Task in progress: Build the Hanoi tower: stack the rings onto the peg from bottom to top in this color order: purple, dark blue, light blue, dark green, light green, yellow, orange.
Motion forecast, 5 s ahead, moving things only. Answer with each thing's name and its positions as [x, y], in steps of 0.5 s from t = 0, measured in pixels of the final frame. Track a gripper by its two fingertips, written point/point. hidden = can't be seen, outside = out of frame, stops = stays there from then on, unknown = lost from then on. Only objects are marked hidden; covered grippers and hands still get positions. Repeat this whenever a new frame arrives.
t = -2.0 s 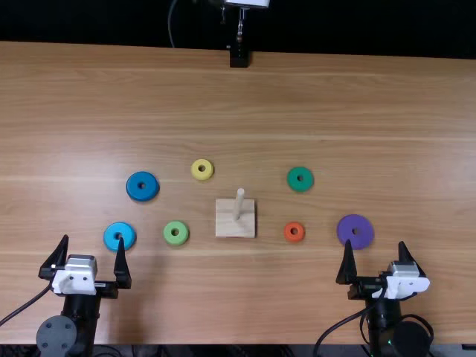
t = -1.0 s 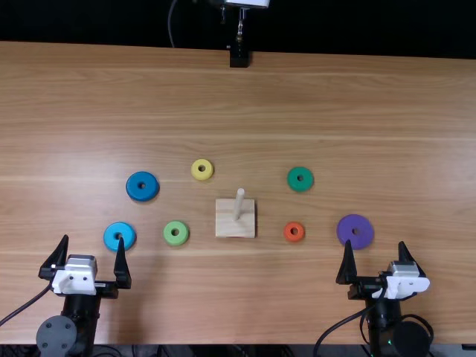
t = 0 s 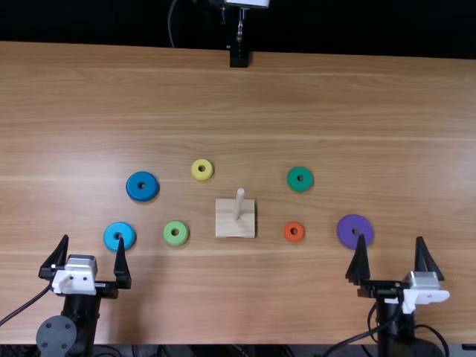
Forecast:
robot's right gripper: [362, 234]/[418, 235] [389, 245]/[455, 246] [374, 213]/[434, 213] [360, 201]/[414, 204] [343, 208]/[389, 211] [340, 208]/[383, 214] [337, 215]/[378, 221] [336, 218]/[377, 224] [336, 222]/[376, 228] [339, 226]/[374, 231] [339, 229]/[376, 233]

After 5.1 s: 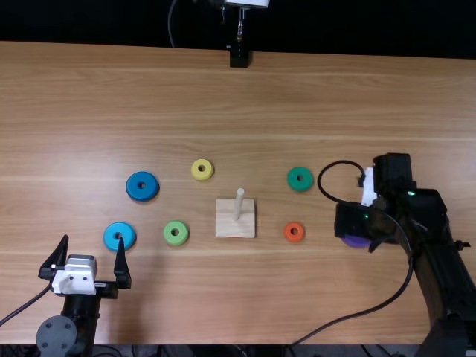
purple ring: [358, 230] [324, 207] [291, 180] [270, 177] [252, 180] [238, 178] [238, 181] [238, 183] [239, 187] [239, 188] [236, 213]
robot's right gripper: [335, 224]/[372, 227] [296, 206]/[335, 199] [267, 185]/[307, 171] [246, 185]/[287, 167] [231, 187]/[271, 170] [214, 184]/[253, 168] [214, 186]/[253, 171] [216, 192]/[254, 177] [216, 193]/[254, 178] [216, 194]/[255, 178] [213, 197]/[254, 180]

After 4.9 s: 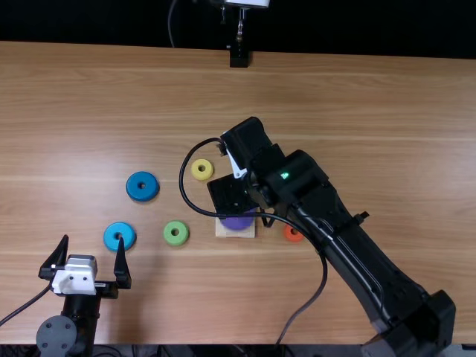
robot's right gripper: [214, 197]/[254, 181] [208, 191]/[251, 174] [215, 126]/[262, 113] [336, 118]/[394, 110] [376, 216]/[433, 211] [371, 242]/[426, 235] [366, 238]/[419, 233] [342, 241]/[388, 241] stops

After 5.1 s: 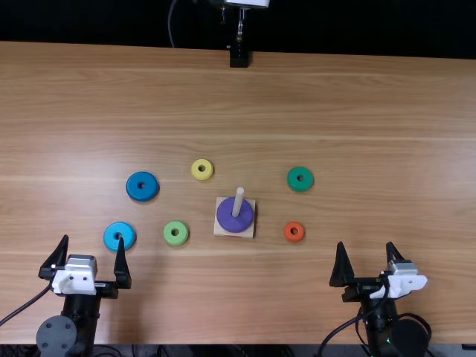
robot's left gripper: [70, 236]/[122, 238] [64, 227]/[118, 230] [59, 200]/[116, 203] [89, 170]/[140, 176] [110, 166]/[155, 173] [114, 175]/[157, 182] [118, 178]/[159, 189] [122, 186]/[162, 197] [124, 187]/[162, 197] [128, 188]/[158, 196] [127, 177]/[159, 186]

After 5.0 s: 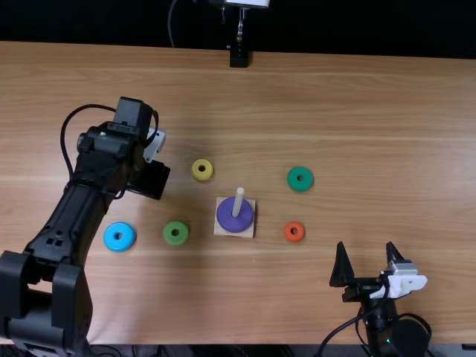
robot's left gripper: [127, 177]/[159, 186] [153, 179]/[185, 194] [185, 184]/[219, 200] [208, 184]/[242, 200] [219, 183]/[252, 200] [220, 185]/[253, 201] [221, 185]/[254, 202] [219, 186]/[255, 204] [221, 173]/[264, 194] [138, 131]/[193, 140] [82, 190]/[134, 193]

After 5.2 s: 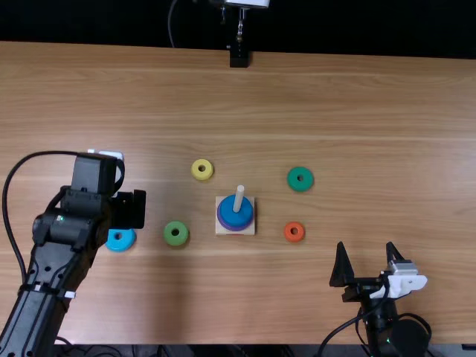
robot's left gripper: [86, 199]/[135, 202] [91, 227]/[138, 230] [95, 230]/[140, 233] [94, 235]/[139, 238] [94, 237]/[139, 240] [106, 220]/[134, 222] [94, 232]/[131, 233] [92, 235]/[134, 236] [95, 237]/[133, 238] [97, 236]/[128, 236] [108, 200]/[141, 204]

